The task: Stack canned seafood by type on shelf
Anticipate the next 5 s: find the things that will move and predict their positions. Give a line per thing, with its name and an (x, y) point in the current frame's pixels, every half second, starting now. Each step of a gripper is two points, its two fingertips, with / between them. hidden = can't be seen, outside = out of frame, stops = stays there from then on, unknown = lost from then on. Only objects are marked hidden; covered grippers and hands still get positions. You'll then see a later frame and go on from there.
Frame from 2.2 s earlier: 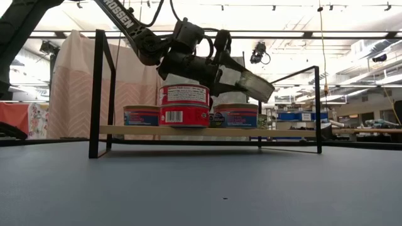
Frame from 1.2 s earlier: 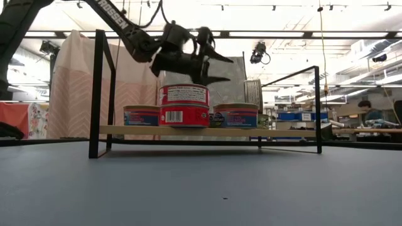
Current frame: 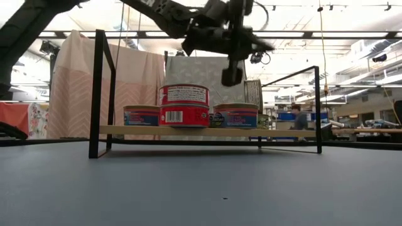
robot's left gripper: (274, 44)/(274, 44) (262, 64)/(262, 64) (256, 75)/(256, 75) (250, 80)/(250, 80) (244, 79)/(244, 79) (246, 53)/(246, 52) outside outside outside outside outside
robot's right gripper: outside outside outside outside outside outside (270, 21)/(269, 23) (289, 64)/(282, 71) (245, 40)/(236, 50) (247, 63)/(236, 73) (249, 69)/(239, 79)

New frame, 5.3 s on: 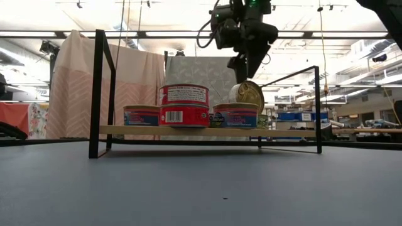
green can with gold lid: (247, 98) (246, 97) (245, 96) (246, 88) (247, 76) (248, 80) (246, 92) (250, 98) (255, 103) (261, 108) (263, 108)
wooden shelf with black frame: (209, 113) (209, 113) (209, 113) (209, 113) (209, 113) (209, 113) (216, 114) (219, 114) (222, 114) stops
robot's right gripper: (250, 76)/(240, 85) (252, 87)/(243, 96) (251, 91)/(246, 95) (241, 70)/(241, 78) (248, 64)/(252, 74) (248, 73)/(254, 83) (246, 83)/(252, 92) (246, 84)/(253, 94) (248, 84)/(257, 98) (246, 78)/(254, 90) (248, 75)/(252, 83)

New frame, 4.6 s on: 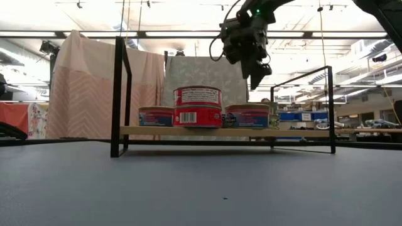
robot's right gripper: (245, 76)/(253, 87) (242, 67)/(246, 74) outside outside outside outside outside outside outside outside outside

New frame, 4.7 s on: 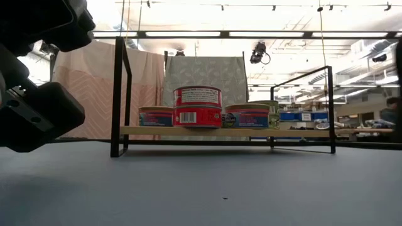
can with silver base: hidden (9, 100) (22, 105) stops
robot's left gripper: outside outside (55, 154)/(52, 153) outside outside outside outside outside outside outside outside
robot's right gripper: outside outside outside outside outside outside outside outside outside outside outside/(99, 12)

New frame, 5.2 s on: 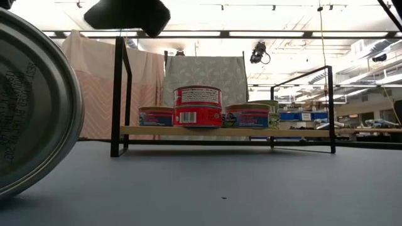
can with silver base: (20, 105) (22, 105) (24, 106) (26, 107) (93, 98) (159, 89) (208, 87) (218, 91) (214, 91) (215, 94) (214, 95)
robot's right gripper: outside/(96, 21) (52, 26)/(59, 78) outside/(19, 86) outside/(8, 68) outside (194, 38)/(194, 37) (204, 84)/(205, 81) (214, 85)/(217, 84) (206, 84)/(210, 82) (206, 87)/(211, 86) (206, 90)/(210, 88)

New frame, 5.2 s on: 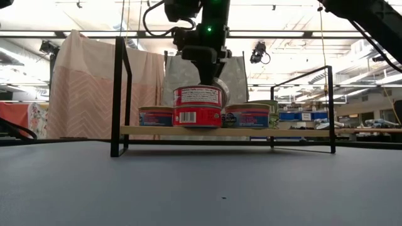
can with silver base: (212, 94) (218, 98) (217, 97) (214, 94) (217, 95) (218, 95) (223, 94) (219, 93) (216, 93) (213, 94) (210, 96)
robot's right gripper: (206, 89)/(210, 87) (214, 99)/(217, 96) (207, 97)/(211, 94) (204, 97)/(208, 95) (207, 97)/(211, 93) (201, 95)/(206, 93) (210, 95)/(214, 91) (206, 94)/(210, 90) (204, 97)/(208, 92) (200, 93)/(204, 87) (198, 97)/(203, 92)

